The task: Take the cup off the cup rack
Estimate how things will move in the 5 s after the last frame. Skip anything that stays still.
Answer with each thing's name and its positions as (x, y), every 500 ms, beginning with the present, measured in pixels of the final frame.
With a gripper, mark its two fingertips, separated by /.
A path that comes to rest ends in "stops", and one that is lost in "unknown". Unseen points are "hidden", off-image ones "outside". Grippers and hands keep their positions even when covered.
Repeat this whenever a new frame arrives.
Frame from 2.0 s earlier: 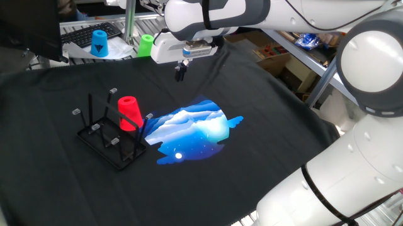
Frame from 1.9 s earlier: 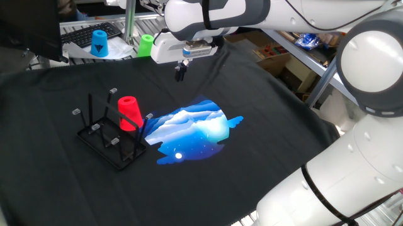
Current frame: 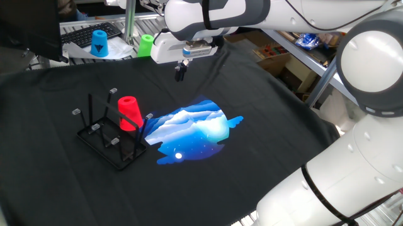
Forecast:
gripper: (178, 81)/(178, 81) (178, 82)/(178, 82) (176, 81)/(176, 81) (170, 80)/(170, 80) (160, 77)/(160, 77) (158, 75)/(158, 75) (158, 75)/(158, 75) (157, 75)/(157, 75) (150, 79)/(150, 79) (141, 85)/(141, 85) (135, 92)/(135, 92)

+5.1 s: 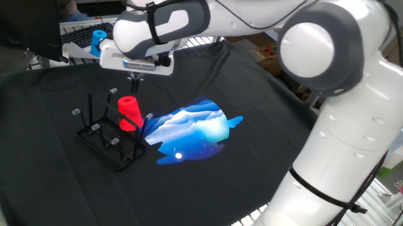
gripper: (134, 92)/(134, 92) (133, 93)/(133, 93) (133, 93)/(133, 93) (133, 93)/(133, 93) (144, 95)/(117, 92) (139, 98)/(112, 97) (138, 101)/(111, 99) (139, 104)/(113, 102) stops

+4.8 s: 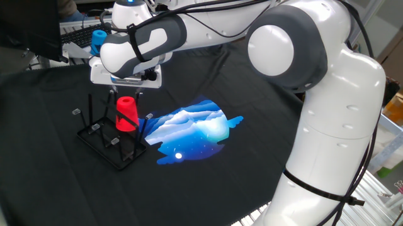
red cup: (127, 114) (127, 114) (130, 106) (133, 98) (139, 89) (145, 80) (149, 75) (151, 76) (151, 80) (149, 88) (146, 92)
gripper: (139, 105)/(113, 104) (136, 105)/(117, 104) (136, 102)/(120, 101) (140, 89)/(123, 88) (146, 77)/(129, 77) (150, 69)/(134, 70) (154, 65)/(139, 67) (155, 65)/(140, 67) (155, 72)/(141, 74) (153, 79)/(139, 81) (150, 84)/(137, 85)

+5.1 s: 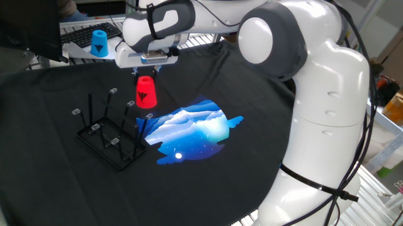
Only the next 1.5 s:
red cup: (146, 93) (144, 98) (142, 100) (143, 104)

